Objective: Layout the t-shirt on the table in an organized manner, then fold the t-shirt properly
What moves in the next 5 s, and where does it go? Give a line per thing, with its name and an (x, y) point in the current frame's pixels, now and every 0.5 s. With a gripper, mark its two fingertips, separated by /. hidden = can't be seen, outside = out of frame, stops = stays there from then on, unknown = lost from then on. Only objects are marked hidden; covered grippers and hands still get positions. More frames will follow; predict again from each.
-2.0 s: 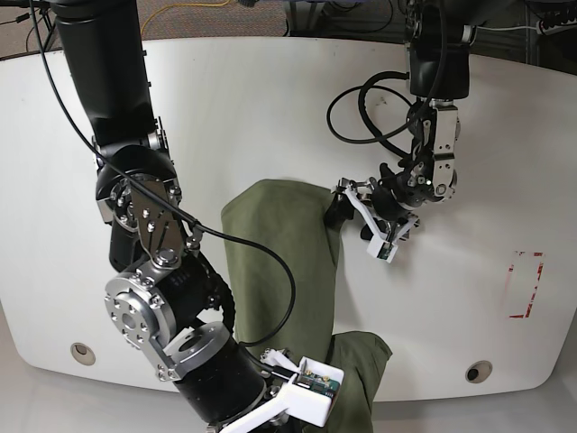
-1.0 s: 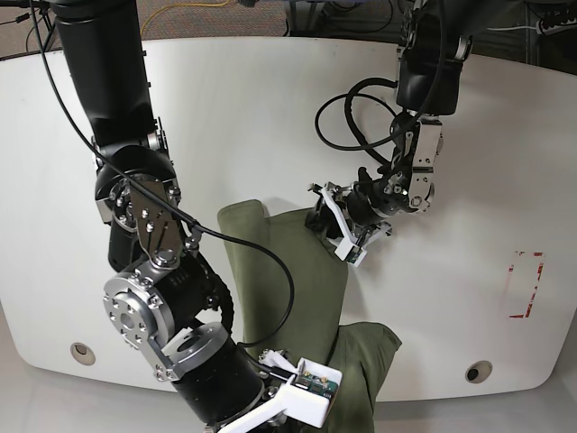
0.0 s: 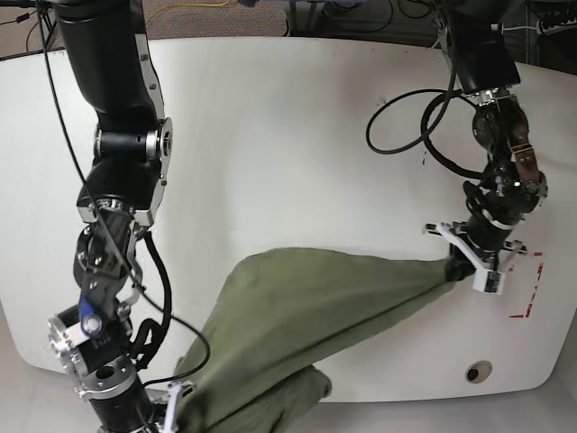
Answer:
olive green t-shirt: (293, 332) (310, 376) (301, 346) (290, 270) (296, 221) (310, 192) (320, 180) (324, 181) stops
robot's left gripper: (450, 279)/(449, 279) (535, 352)/(533, 352) (533, 339)/(532, 339) (509, 245)/(508, 244) (524, 189)/(523, 189) (541, 162)/(540, 162) (543, 154)/(542, 153) stops
robot's right gripper: outside outside (90, 407)/(88, 408) (127, 246)/(124, 247) (158, 164)/(155, 164) (179, 123)/(168, 126) (197, 121)/(163, 129) (202, 186)/(168, 194) (207, 232)/(175, 237) (221, 253)/(191, 256) (244, 269)/(217, 269)

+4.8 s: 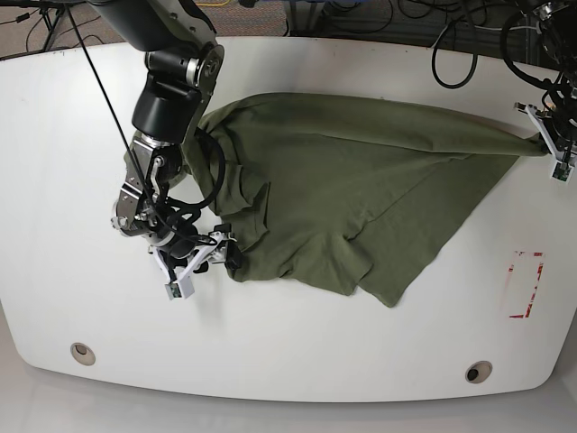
olive green t-shirt: (326, 181) (327, 181) (327, 181) (325, 181) (324, 182) (324, 182) (324, 182) (325, 183) (324, 184) (320, 194) (317, 216)
robot's left gripper: (546, 154)/(545, 153) (546, 154)/(545, 154) (546, 154)/(545, 154) (547, 157)/(546, 156) (547, 159)/(546, 159) (547, 159)/(546, 159) (547, 160)/(546, 159) (547, 160)/(546, 159) (549, 169)/(548, 168) (541, 180)/(540, 179) (554, 231)/(552, 231)
robot's right gripper: (235, 268)/(207, 270) (262, 266)/(235, 268) (258, 268)/(231, 269) (230, 264)/(229, 264) (215, 265)/(214, 265) (228, 254)/(207, 256) (240, 267)/(213, 268) (257, 268)/(231, 271) (240, 260)/(238, 260) (218, 248)/(216, 249) (190, 290)/(187, 291)

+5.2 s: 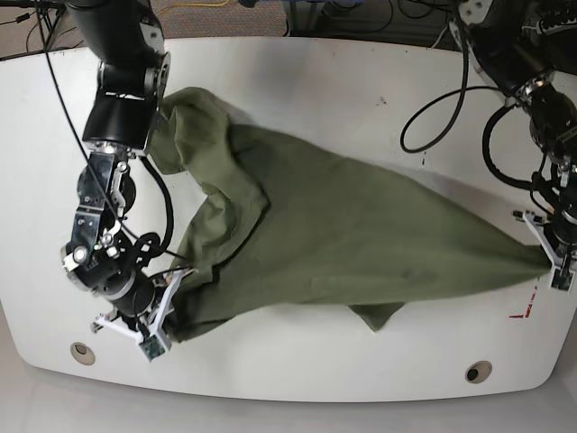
olive green t-shirt: (316, 226) (339, 310) (401, 392) (307, 397) (320, 293) (323, 251) (323, 220) (321, 206) (318, 215) (309, 269) (301, 314)
robot's left gripper: (555, 268)/(554, 268) outside outside outside (543, 310)/(542, 310) (535, 242)/(534, 241) (525, 180)/(523, 180) (516, 150)/(515, 149) (524, 225)/(523, 224) (537, 327)/(535, 327) (556, 431)/(554, 431)
robot's right gripper: (175, 324)/(172, 326) outside outside outside (110, 275)/(107, 276) (156, 194)/(153, 195) (160, 153)/(158, 154) (167, 116)/(164, 117) (144, 170)/(142, 171) (112, 275)/(109, 277) (67, 391)/(64, 392)

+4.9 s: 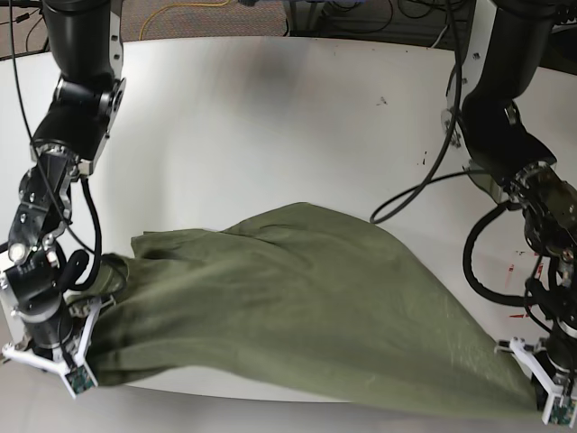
olive green t-shirt: (302, 311) (295, 325) (288, 339) (288, 318) (300, 261) (314, 227) (320, 196) (325, 172) (325, 176) stops
robot's left gripper: (546, 413)/(545, 413) outside outside (534, 366)/(532, 366) (514, 250)/(512, 249) (521, 178)/(520, 177) (534, 104)/(533, 103) (532, 103)/(531, 103) (531, 148)/(530, 148) (528, 162)/(527, 161) (537, 172)/(525, 166)
robot's right gripper: (76, 365)/(73, 366) outside outside (61, 314)/(58, 315) (110, 209)/(107, 210) (129, 153)/(126, 154) (136, 97)/(133, 98) (136, 85)/(134, 86) (132, 105)/(130, 106) (133, 103)/(130, 104) (144, 103)/(124, 112)

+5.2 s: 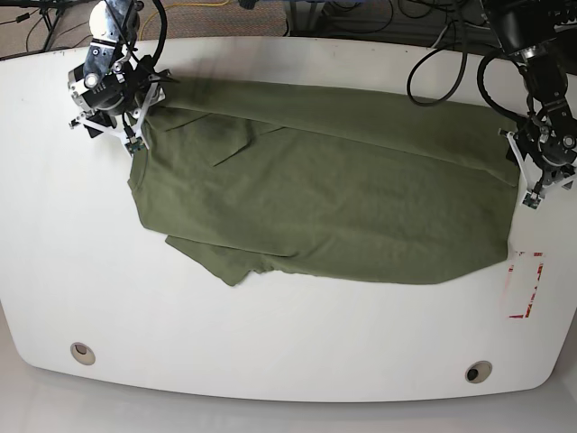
robot's left gripper: (544, 181)/(520, 170) (556, 222)/(530, 211) (532, 188)/(506, 176) (521, 180)/(495, 168) stops
robot's right gripper: (147, 107)/(115, 122) (167, 134)/(132, 148) (171, 154)/(135, 164) (228, 155)/(194, 169) (235, 147)/(202, 163) (226, 152)/(216, 156) (219, 152)/(214, 154) (223, 147)/(209, 153) (223, 146)/(209, 152) (222, 151)/(209, 157) (220, 158)/(210, 163)

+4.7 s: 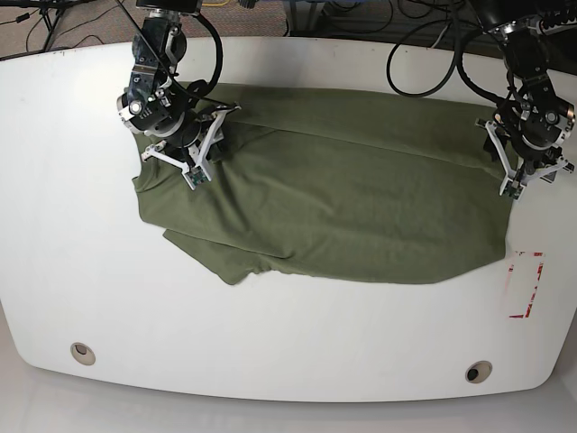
robot's left gripper: (523, 177)/(497, 165) (523, 178)/(497, 166) (523, 178)/(497, 166) (523, 178)/(497, 166) (522, 172)/(497, 160) (521, 171)/(496, 159) (521, 171)/(496, 159) (526, 172)/(501, 161) (546, 180)/(520, 175) (552, 178)/(525, 175) (548, 174)/(521, 171)
robot's right gripper: (222, 152)/(209, 158) (216, 160)/(214, 161) (213, 166)/(212, 166) (208, 196)/(206, 196) (200, 216)/(199, 217) (199, 231)/(198, 232) (199, 245)/(198, 246) (196, 234)/(160, 250) (144, 165)/(105, 173) (148, 125)/(112, 127) (144, 134)/(129, 135)

